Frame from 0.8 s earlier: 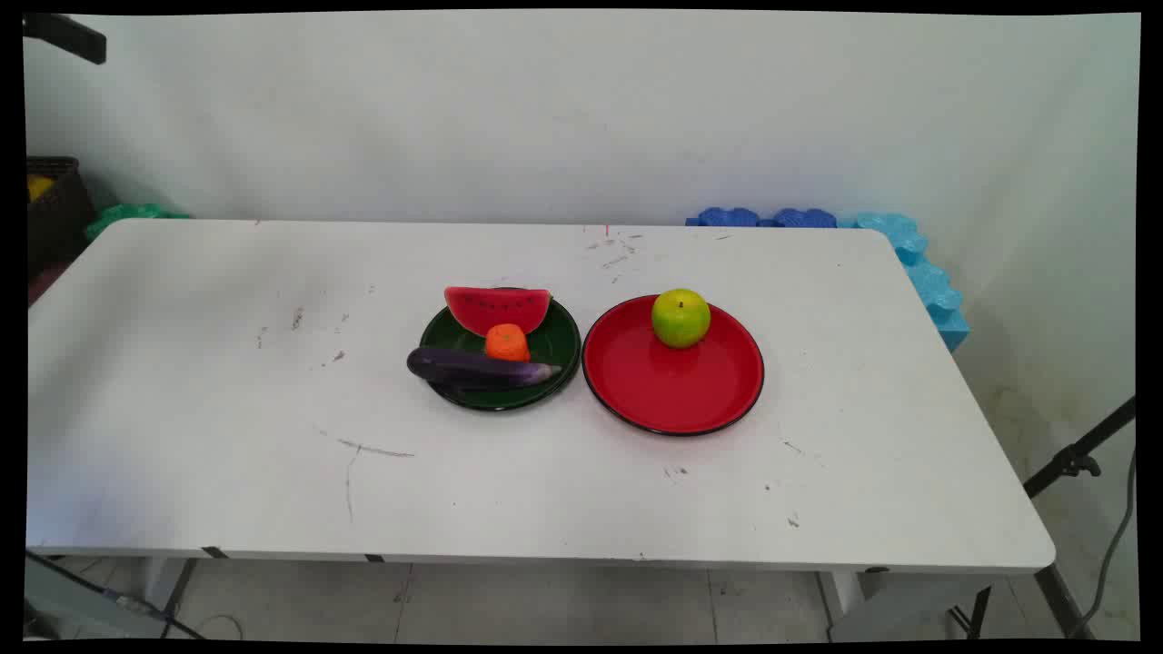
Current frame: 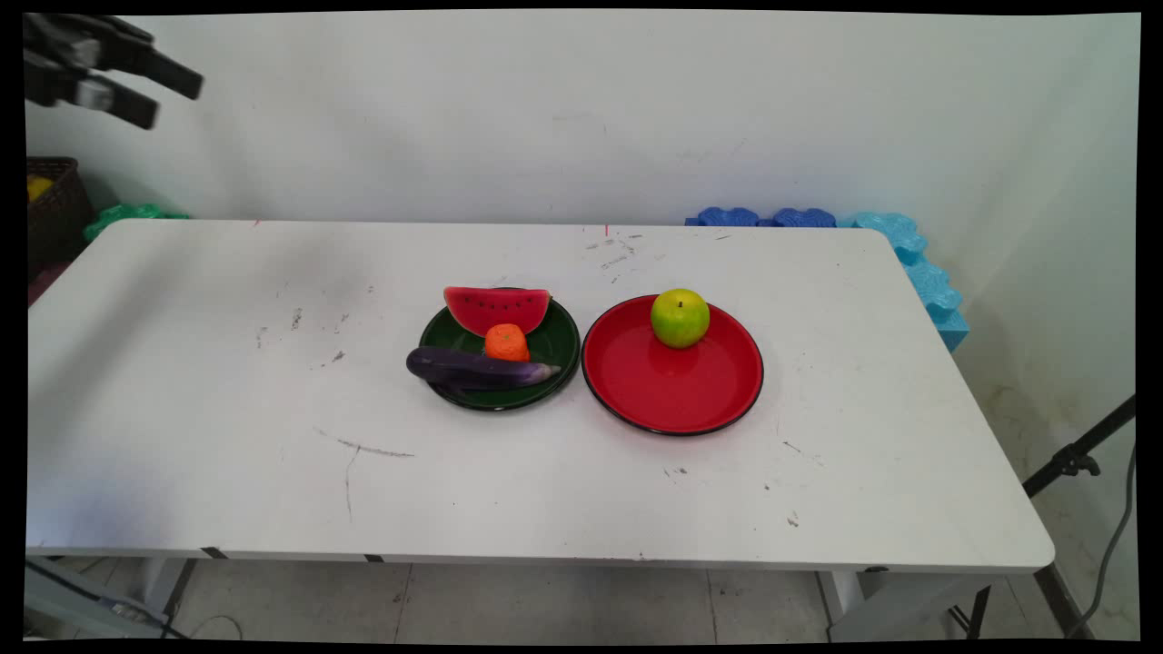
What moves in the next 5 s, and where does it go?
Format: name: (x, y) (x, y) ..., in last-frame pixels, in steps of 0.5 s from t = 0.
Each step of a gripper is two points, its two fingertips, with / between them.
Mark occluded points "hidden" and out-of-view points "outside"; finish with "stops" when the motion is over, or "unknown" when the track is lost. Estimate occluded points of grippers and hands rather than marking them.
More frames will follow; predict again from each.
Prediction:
purple eggplant: (480, 369) (480, 369) (480, 369) (480, 369) (480, 369) (480, 369) (480, 369) (480, 369) (482, 367) (491, 358) (502, 354)
black robot gripper: (154, 116)/(200, 87) (230, 142)/(256, 112) (295, 203)/(307, 162) (364, 305)/(369, 251) (395, 330)/(402, 279) (426, 354)/(435, 308) (451, 374)/(462, 331) (460, 378)/(469, 340) (469, 379)/(476, 346) (476, 371)/(482, 342) (485, 367)/(491, 341)

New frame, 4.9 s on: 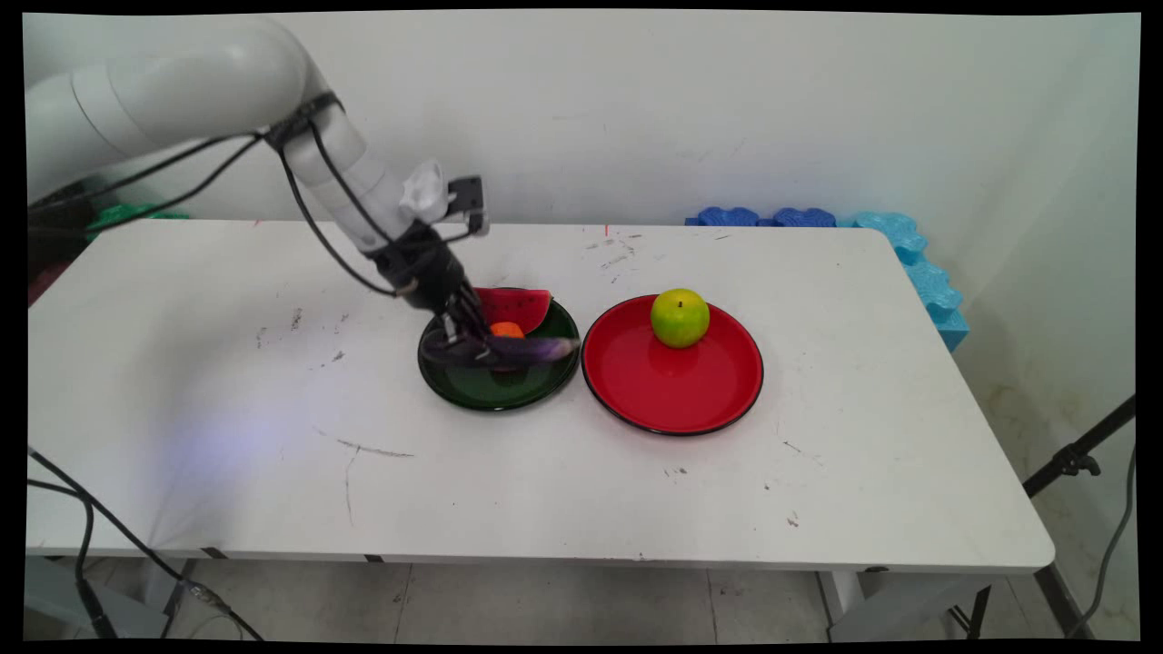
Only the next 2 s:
purple eggplant: (498, 351) (530, 379) (563, 407) (567, 440) (567, 473)
black robot gripper: (482, 363)/(487, 338) (508, 390)/(513, 362) (534, 416)/(540, 386) (540, 451)/(546, 420) (543, 487)/(550, 457)

